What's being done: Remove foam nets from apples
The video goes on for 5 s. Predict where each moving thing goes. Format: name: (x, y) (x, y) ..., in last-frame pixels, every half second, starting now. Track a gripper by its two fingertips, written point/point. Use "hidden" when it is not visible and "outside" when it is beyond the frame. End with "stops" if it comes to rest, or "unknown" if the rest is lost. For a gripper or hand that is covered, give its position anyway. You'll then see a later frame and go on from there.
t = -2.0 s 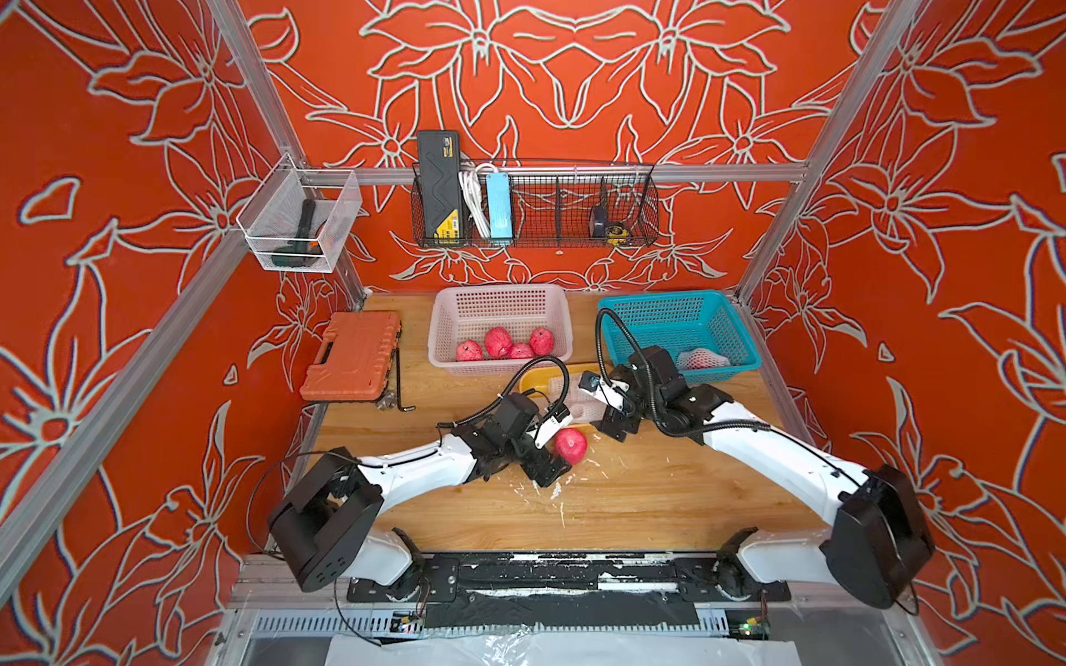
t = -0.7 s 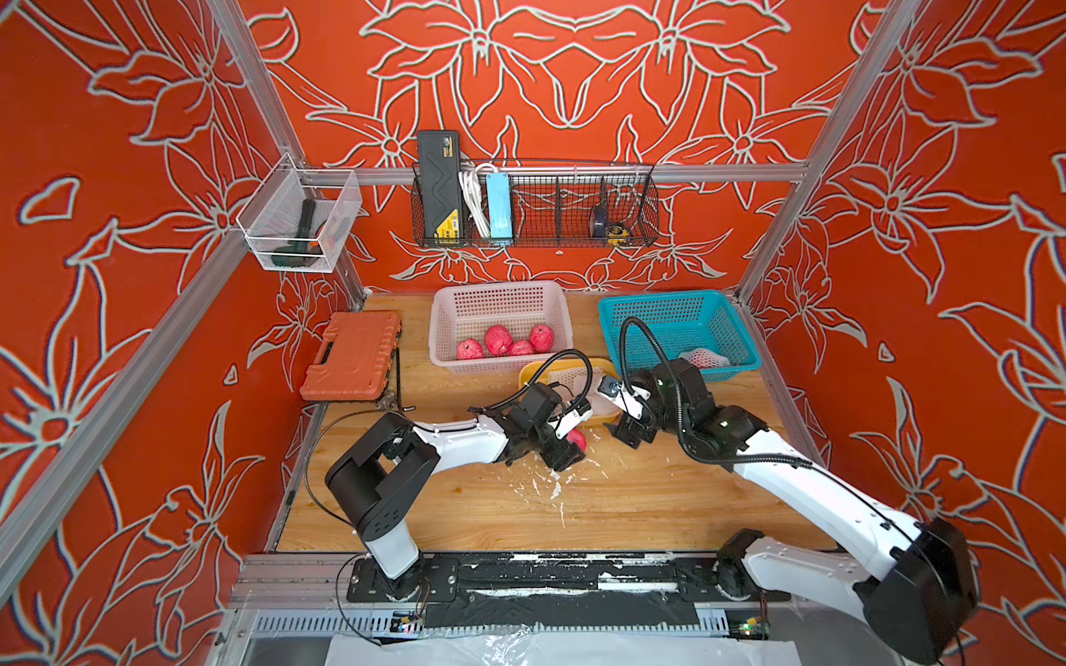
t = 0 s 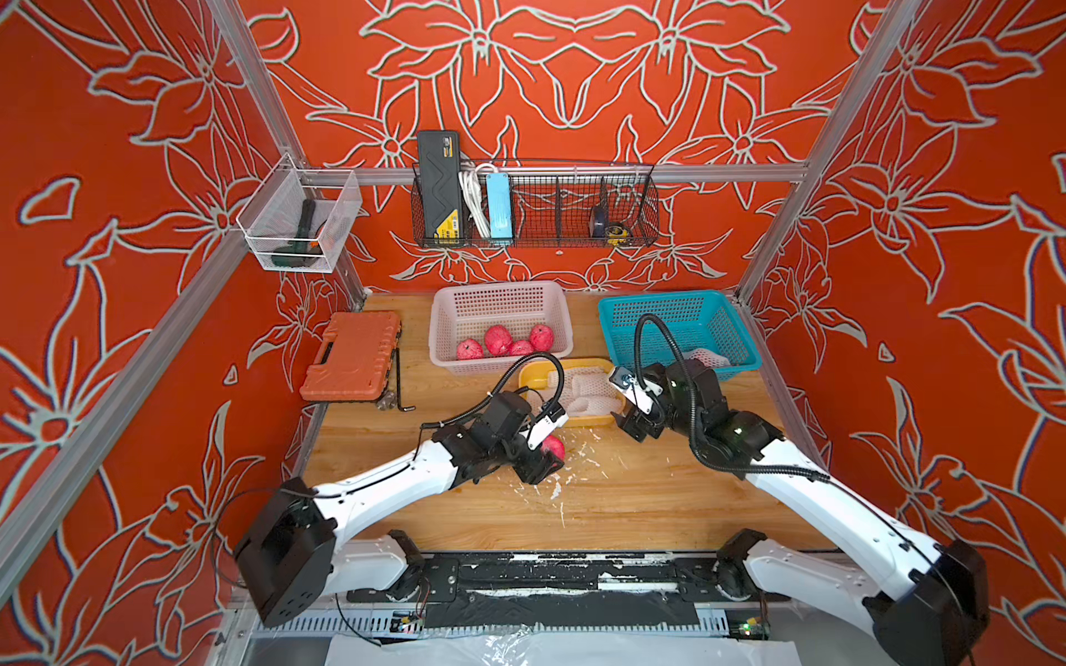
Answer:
pinkish-red apple: (551, 450) (535, 390) hidden hidden hidden hidden hidden hidden hidden hidden hidden
left gripper: (548, 475)/(563, 460) (517, 401)/(536, 380) (489, 344)/(498, 325) (477, 326)/(484, 308) (477, 337)/(487, 318) (480, 338)/(491, 318) (494, 340)/(502, 317) (510, 348)/(520, 323) (513, 355)/(523, 332) stops
right gripper: (611, 415)/(626, 408) (618, 407)/(633, 399) (626, 395)/(642, 386) (638, 371)/(654, 364) (663, 342)/(675, 335) (690, 343)/(697, 328) (688, 344)/(697, 329) (684, 345)/(694, 331) (693, 360)/(703, 348) (688, 353)/(700, 343) (673, 326)/(686, 321)

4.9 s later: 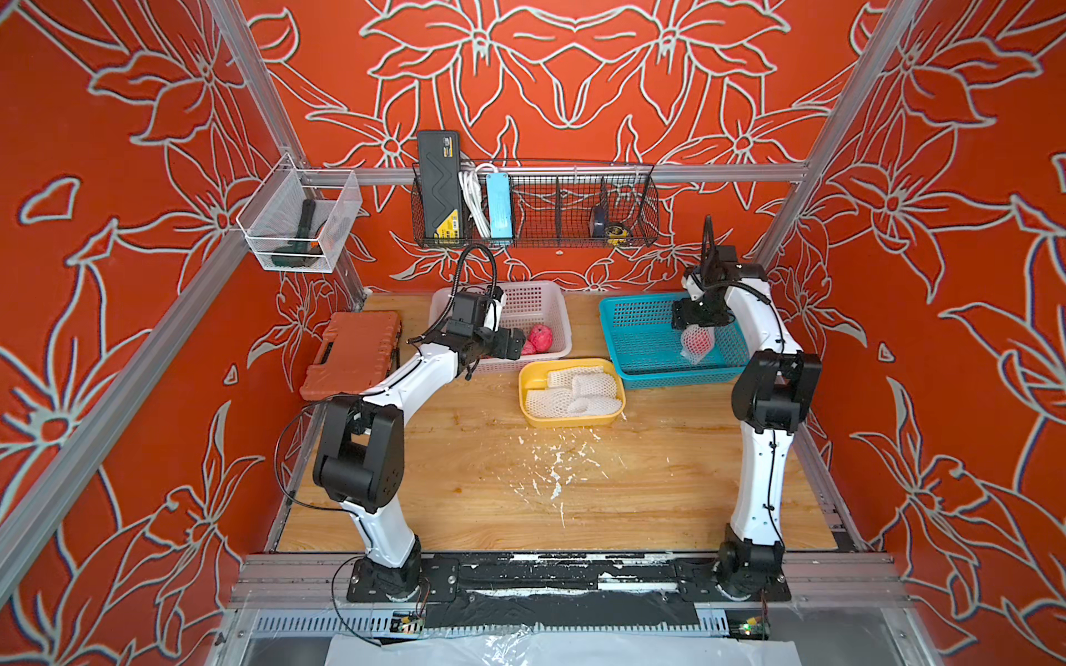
red apple: (698, 341) (705, 343) (709, 344) (708, 347) (705, 346) (702, 346) (681, 341) (638, 404) (610, 475) (602, 470) (595, 466)
white foam net: (696, 343) (703, 344) (706, 346) (706, 349) (703, 348) (700, 348) (679, 341) (636, 400) (606, 470) (598, 466) (590, 463)
left gripper: (515, 360)/(523, 335) (516, 362)/(524, 337) (516, 365)/(525, 340) (518, 366)/(526, 341) (520, 368)/(528, 343) (520, 368)/(528, 343) (517, 379)/(527, 354) (509, 413)/(523, 387) (509, 444)/(523, 420) (523, 454)/(535, 438) (538, 465)/(546, 456)
right gripper: (675, 328)/(688, 325) (667, 320)/(677, 308) (682, 325)/(689, 309) (693, 336)/(704, 327) (686, 335)/(701, 331) (690, 336)/(704, 334) (670, 338)/(684, 335) (631, 410)/(646, 400) (608, 486)/(620, 471) (600, 487)/(610, 471) (591, 488)/(600, 471)

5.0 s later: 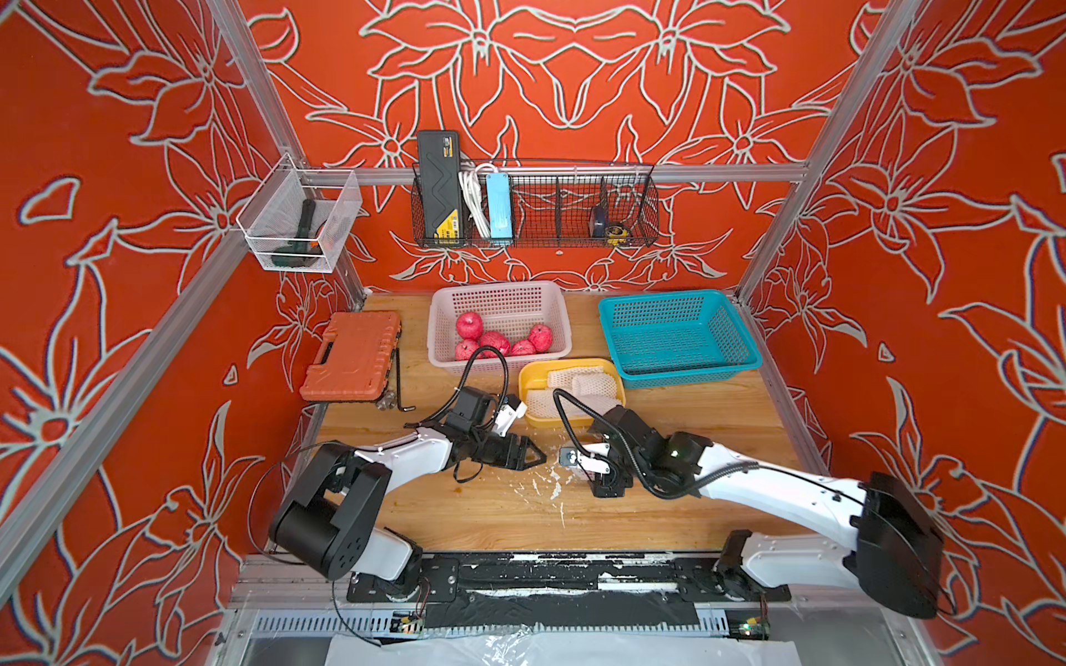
left gripper: (538, 465)/(546, 456) (558, 456)/(565, 450) (564, 456)/(569, 448) (564, 452)/(569, 444) (566, 447)/(572, 438) (566, 448)/(573, 440) (548, 456)/(565, 438) (551, 476)/(568, 463) (560, 460)/(572, 450) stops
right gripper: (591, 488)/(600, 471) (599, 484)/(609, 469) (596, 484)/(606, 468) (588, 478)/(599, 463) (579, 463)/(591, 454) (576, 456)/(585, 448) (575, 453)/(583, 445) (573, 446)/(583, 438) (572, 443)/(582, 437) (581, 448)/(591, 442) (586, 461)/(596, 451)

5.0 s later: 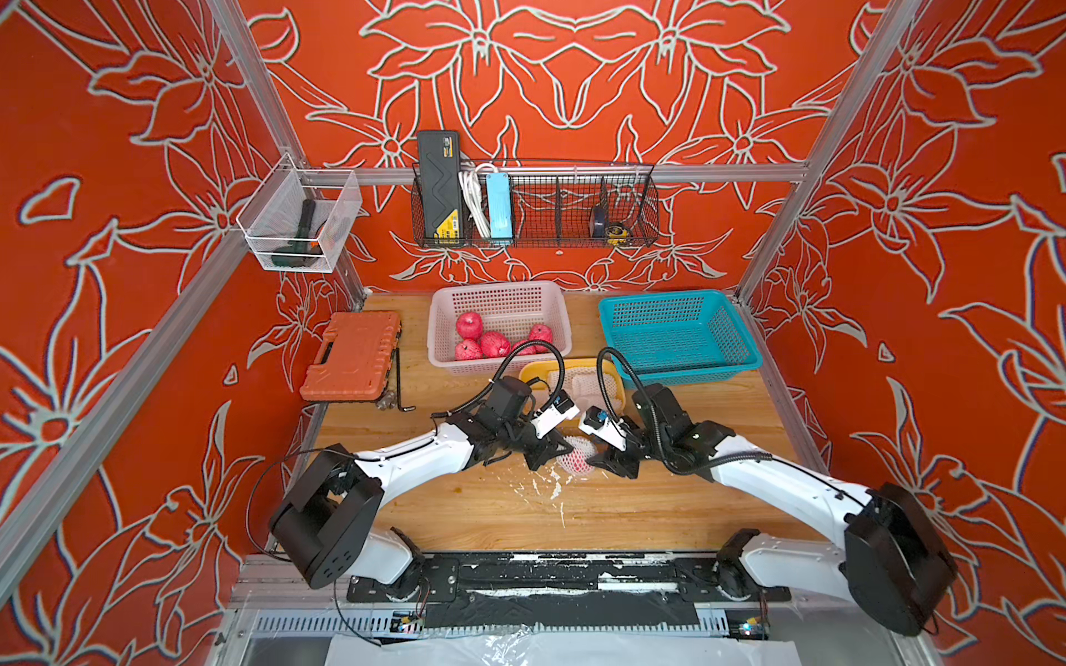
right gripper: (586, 461)/(596, 451) (580, 453)/(590, 443) (573, 443)/(583, 435) (570, 440)/(580, 433) (571, 444)/(581, 437) (577, 456)/(587, 445) (574, 452)/(583, 444) (571, 451)/(579, 442) stops

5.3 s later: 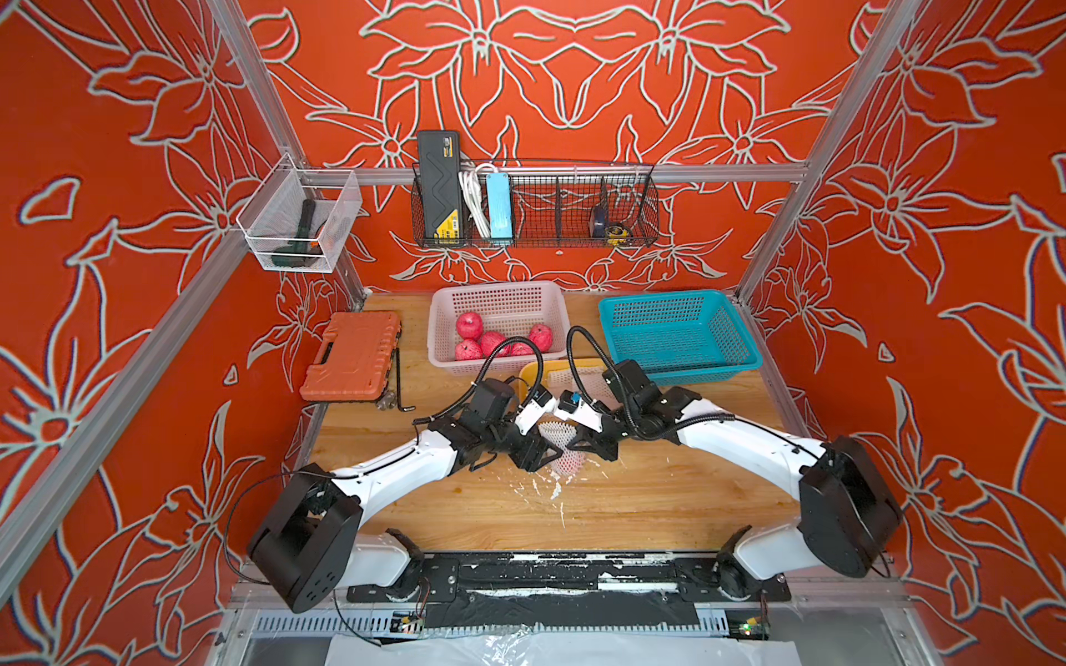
white foam net: (561, 448) (561, 447) (563, 441) (565, 432) (560, 411) (550, 382) (542, 386) (537, 393) stops
left gripper: (551, 460)/(563, 451) (554, 456)/(565, 449) (548, 449)/(562, 439) (537, 440)/(554, 424) (521, 431)/(538, 410) (500, 421)/(516, 396) (497, 423)/(513, 396) (502, 433)/(518, 409) (515, 455)/(535, 435) (548, 498)/(563, 483) (559, 482)/(572, 463)
right gripper: (566, 446)/(575, 440) (566, 446)/(575, 440) (569, 441)/(578, 435) (574, 433)/(583, 426) (570, 412)/(578, 406) (559, 382)/(567, 377) (551, 390)/(560, 382) (548, 393)/(562, 385) (550, 383)/(571, 373) (606, 390)/(628, 388) (614, 400)/(633, 397)

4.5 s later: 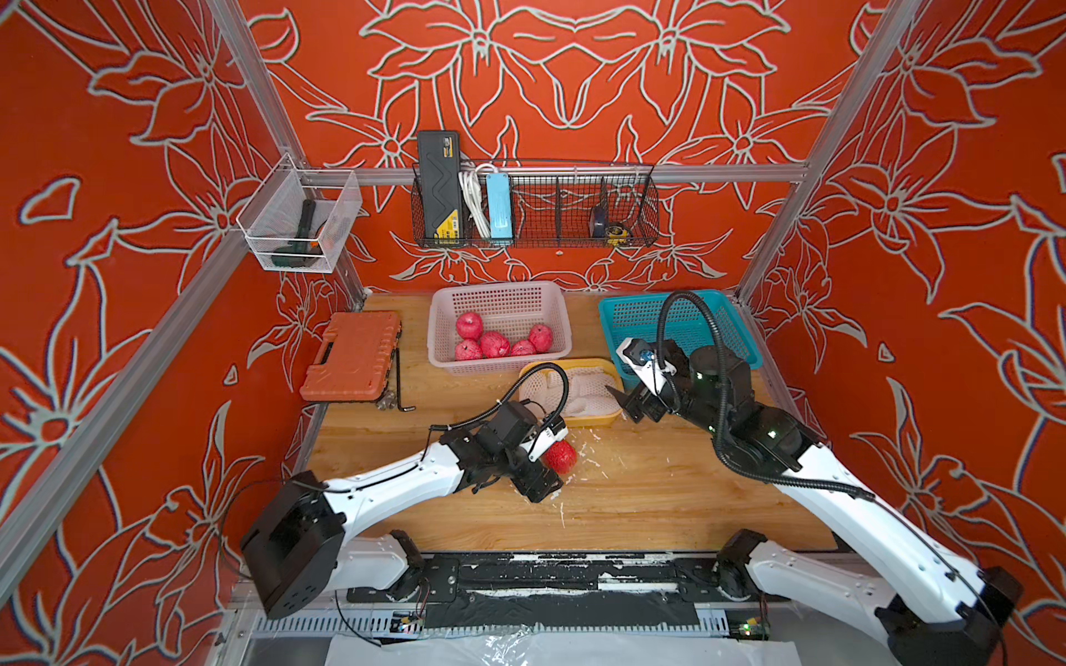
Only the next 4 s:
red apple: (560, 455) (561, 453) (548, 407) (530, 344) hidden hidden (520, 325) stops
left gripper: (548, 498)/(563, 483) (559, 482)/(572, 463) (547, 432)/(561, 412) (527, 369)/(543, 349) (520, 332)/(535, 315) (523, 336)/(535, 318) (515, 339)/(528, 316) (486, 370)/(500, 349) (453, 407)/(468, 393)
right gripper: (606, 390)/(628, 388) (614, 400)/(633, 397) (617, 403)/(635, 400) (618, 404)/(636, 401) (613, 396)/(631, 392) (610, 388)/(628, 381) (630, 376)/(648, 373) (649, 384)/(667, 385) (668, 398)/(684, 401)

